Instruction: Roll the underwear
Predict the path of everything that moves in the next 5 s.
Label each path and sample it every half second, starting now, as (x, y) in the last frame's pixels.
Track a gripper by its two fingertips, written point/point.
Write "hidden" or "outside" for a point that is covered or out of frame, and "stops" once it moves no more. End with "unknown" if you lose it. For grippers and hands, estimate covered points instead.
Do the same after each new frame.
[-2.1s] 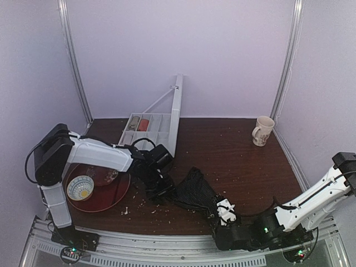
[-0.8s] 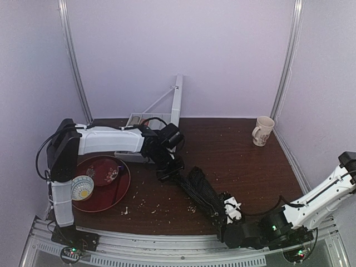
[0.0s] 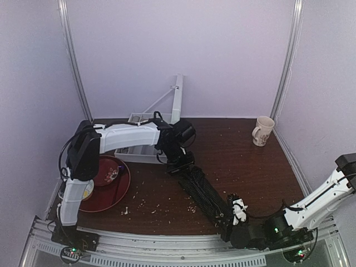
white compartment box with lid: (153, 131) (157, 130) (159, 130) stops
left gripper: (185, 175)/(188, 173) (191, 173)/(194, 171) (193, 174)/(196, 172) (194, 175)/(197, 173) (195, 174)/(202, 170) (196, 163)/(205, 158) (192, 176)/(202, 170) (190, 191)/(201, 185) (190, 197)/(201, 192) (189, 200)/(200, 195) (189, 201)/(199, 196)
right gripper: (220, 221)/(222, 218) (223, 221)/(225, 218) (223, 221)/(225, 218) (223, 222)/(225, 218) (224, 222)/(227, 215) (233, 218)/(232, 206) (244, 213)/(240, 200) (241, 212)/(238, 204) (234, 213)/(233, 207) (233, 212)/(232, 207) (227, 213)/(226, 207)

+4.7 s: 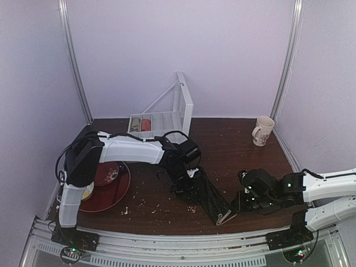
black striped underwear: (208, 196) (203, 196) (192, 194) (188, 194) (187, 194) (187, 194) (188, 194) stops
left gripper: (189, 201)/(199, 196) (190, 201)/(200, 196) (182, 200)/(192, 195) (175, 200)/(185, 197) (171, 202)/(179, 199) (172, 205)/(177, 203) (176, 206)/(179, 205) (185, 206)/(188, 204) (189, 209)/(192, 207) stops
right gripper: (233, 212)/(231, 206) (223, 214)/(222, 208) (205, 218)/(204, 212) (200, 220)/(199, 212) (199, 220)/(198, 212) (198, 220)/(197, 212) (198, 220)/(197, 212) (198, 220)/(197, 212) (199, 220)/(197, 212) (205, 217)/(204, 211) (212, 215)/(209, 209)

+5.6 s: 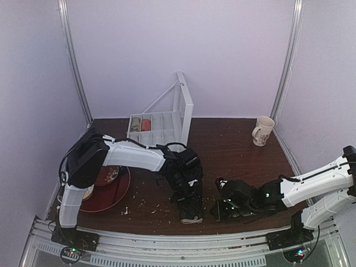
left gripper: (192, 211)/(196, 209) (185, 199)/(196, 196) (169, 195)/(182, 193) (169, 201)/(182, 199) (172, 209)/(183, 205) (176, 211)/(186, 207) (176, 211)/(186, 207) (174, 211)/(183, 206) (171, 210)/(178, 206) stops
right gripper: (212, 216)/(210, 210) (208, 215)/(206, 208) (198, 216)/(197, 206) (197, 220)/(196, 211) (196, 221)/(195, 212) (196, 221)/(195, 212) (198, 220)/(196, 212) (196, 221)/(195, 213) (188, 227)/(186, 220) (180, 226)/(184, 221) (179, 225)/(183, 221)

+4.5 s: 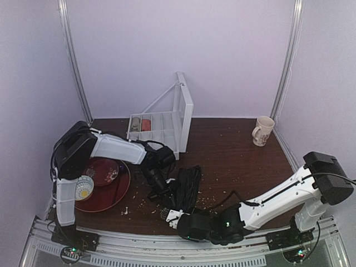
left gripper: (170, 210)/(175, 207) (170, 210)/(175, 207) (170, 210)/(175, 207) (170, 210)/(175, 207) (170, 210)/(175, 207) (170, 210)/(176, 207) (169, 207)/(175, 204) (167, 202)/(174, 198) (160, 191)/(167, 187) (153, 187)/(160, 183) (149, 188)/(155, 185)
right gripper: (180, 226)/(184, 221) (179, 225)/(183, 221) (177, 223)/(182, 220) (178, 223)/(182, 220) (178, 223)/(182, 220) (177, 223)/(181, 221) (178, 225)/(181, 223) (178, 228)/(182, 226) (174, 217)/(178, 218) (171, 212)/(176, 214) (170, 206)/(175, 209)

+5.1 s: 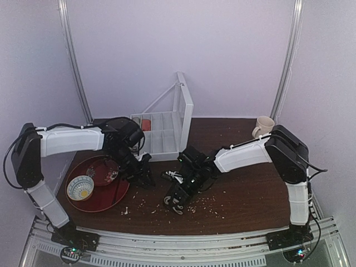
left gripper: (148, 189)/(155, 185) (146, 195)/(152, 192) (146, 199)/(153, 196) (155, 200)/(162, 196) (162, 201)/(166, 196) (165, 202)/(169, 197) (165, 204)/(170, 198) (166, 204)/(171, 198) (167, 203)/(171, 198) stops
right gripper: (170, 205)/(175, 207) (168, 204)/(172, 207) (166, 204)/(171, 206) (168, 205)/(172, 207) (168, 205)/(173, 207) (169, 205)/(173, 208) (169, 206)/(174, 208) (170, 206)/(174, 208) (173, 203)/(178, 206) (178, 199)/(184, 202) (180, 198)/(187, 201)

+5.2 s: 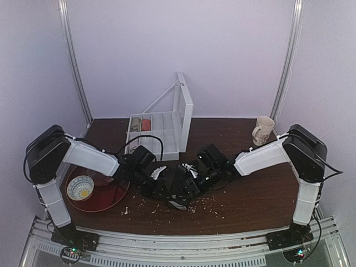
left gripper: (168, 201)/(171, 197) (169, 201)/(173, 197) (170, 202)/(174, 198) (170, 202)/(174, 198) (170, 202)/(174, 198) (167, 200)/(172, 197) (163, 197)/(168, 194) (162, 197)/(168, 195) (161, 199)/(167, 196) (163, 198)/(169, 194) (165, 201)/(170, 197)
right gripper: (181, 197)/(188, 201) (186, 200)/(193, 205) (188, 205)/(195, 211) (184, 209)/(192, 215) (182, 210)/(190, 217) (180, 210)/(188, 215) (178, 208)/(185, 212) (180, 206)/(185, 210) (180, 204)/(185, 208) (180, 201)/(185, 205) (180, 200)/(185, 204)

